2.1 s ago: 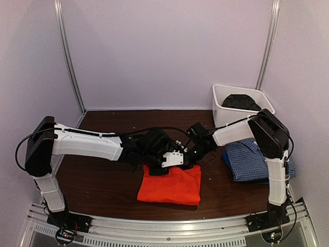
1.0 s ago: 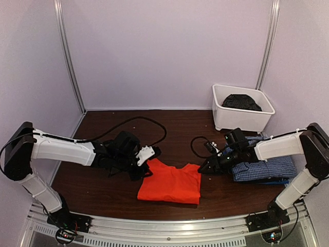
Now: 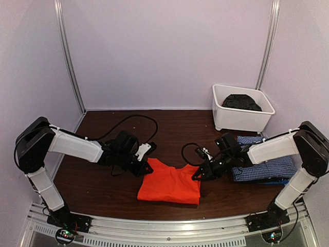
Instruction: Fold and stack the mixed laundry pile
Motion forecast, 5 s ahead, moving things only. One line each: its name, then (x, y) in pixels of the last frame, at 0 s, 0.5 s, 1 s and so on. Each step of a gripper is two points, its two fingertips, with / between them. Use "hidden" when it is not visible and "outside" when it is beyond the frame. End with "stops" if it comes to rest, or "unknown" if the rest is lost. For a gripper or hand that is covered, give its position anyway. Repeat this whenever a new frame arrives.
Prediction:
red folded T-shirt: (171, 183) (172, 180) (173, 175) (173, 172) (172, 170) (169, 170) (169, 170) (169, 169) (168, 166) stops
robot's left gripper: (152, 171)/(152, 171) (153, 165)/(153, 165) (152, 157)/(152, 157) (149, 150)/(149, 150) (147, 157)/(147, 157) (144, 156)/(145, 157) (141, 144)/(149, 148) (151, 157)/(157, 158) (148, 145)/(154, 148) (159, 176)/(164, 177) (145, 168)/(151, 170)
robot's right gripper: (192, 179)/(193, 179) (197, 167)/(197, 167) (200, 164)/(200, 164) (198, 155)/(198, 155) (194, 156)/(194, 156) (190, 153)/(193, 152) (188, 144)/(194, 143) (179, 172)/(182, 173) (180, 158)/(182, 159) (173, 172)/(176, 175) (187, 162)/(190, 165)

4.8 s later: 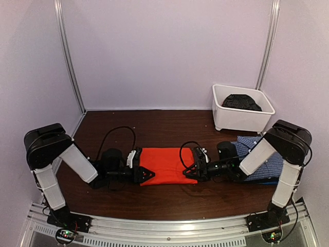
red folded T-shirt: (168, 166) (168, 166) (168, 166) (168, 166) (168, 166) (168, 167) (168, 167) (173, 161) (186, 147) (196, 135) (171, 156)
robot's left gripper: (149, 173)/(154, 174) (168, 154)/(173, 162) (186, 178)/(186, 186) (186, 180)/(186, 181) (187, 178)/(187, 178) (186, 174)/(186, 175) (185, 176)/(185, 177) (169, 161)/(174, 176) (134, 140)/(148, 155) (106, 135)/(124, 143) (79, 138)/(98, 135)
robot's right gripper: (183, 172)/(186, 175) (200, 158)/(203, 161) (206, 165)/(210, 168) (200, 168)/(205, 173) (190, 164)/(196, 173) (186, 164)/(189, 170) (180, 158)/(183, 163) (182, 156)/(182, 156) (199, 123)/(199, 123) (185, 123)/(185, 123) (147, 167)/(151, 162)

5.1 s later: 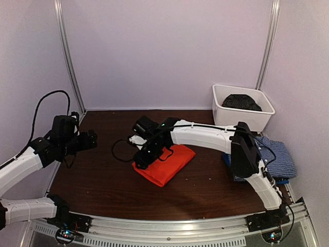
red folded T-shirt: (163, 162) (161, 161) (164, 165) (165, 169) (165, 169) (165, 169) (164, 168) (163, 166) stops
robot's left gripper: (78, 140)/(97, 136) (116, 152)/(133, 154) (126, 162)/(140, 164) (124, 148)/(136, 150) (136, 153)/(142, 154) (142, 155)/(142, 155) (139, 148)/(139, 148) (133, 153)/(136, 154) (154, 145)/(160, 154) (187, 174)/(188, 183) (188, 178)/(188, 179)
robot's right gripper: (138, 167)/(146, 160) (171, 126)/(177, 126) (176, 163)/(180, 162) (183, 154)/(188, 154) (190, 154)/(195, 154) (191, 155)/(192, 155) (190, 149)/(190, 149) (187, 150)/(189, 149) (198, 133)/(203, 134) (203, 154)/(209, 157) (202, 155)/(209, 158)

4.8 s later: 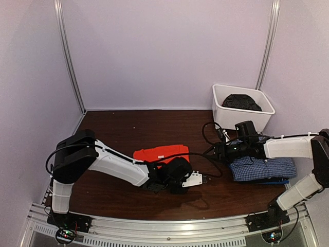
red folded T-shirt: (162, 165) (162, 165) (162, 165) (163, 166) (167, 167) (182, 166) (213, 162) (229, 155) (238, 148) (246, 144) (249, 146)
robot's left gripper: (188, 177)/(188, 182) (186, 176)/(186, 176) (185, 173)/(185, 173) (185, 171)/(185, 171) (185, 173)/(185, 176) (164, 145)/(172, 161) (162, 148)/(173, 167) stops
robot's right gripper: (203, 155)/(209, 158) (196, 158)/(203, 164) (186, 165)/(194, 172) (179, 164)/(184, 170) (179, 164)/(180, 166) (192, 160)/(192, 160) (222, 151)/(223, 151) (241, 140)/(241, 140) (247, 127)/(247, 127) (258, 130)/(258, 130) (264, 129)/(264, 129)

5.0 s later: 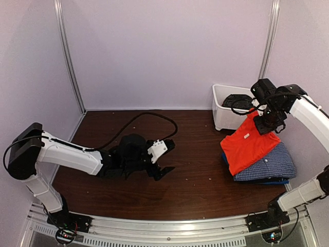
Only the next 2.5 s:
red folded T-shirt: (249, 145) (251, 154) (254, 154) (257, 154) stops
robot's left gripper: (163, 148)/(174, 168) (162, 148)/(173, 167) (162, 147)/(173, 167) (161, 147)/(172, 166) (152, 132)/(166, 142) (107, 100)/(125, 102)
robot's right gripper: (264, 129)/(264, 128) (269, 141)/(269, 141) (275, 142)/(276, 142) (274, 146)/(285, 137) (264, 119)/(283, 110) (230, 101)/(248, 99)

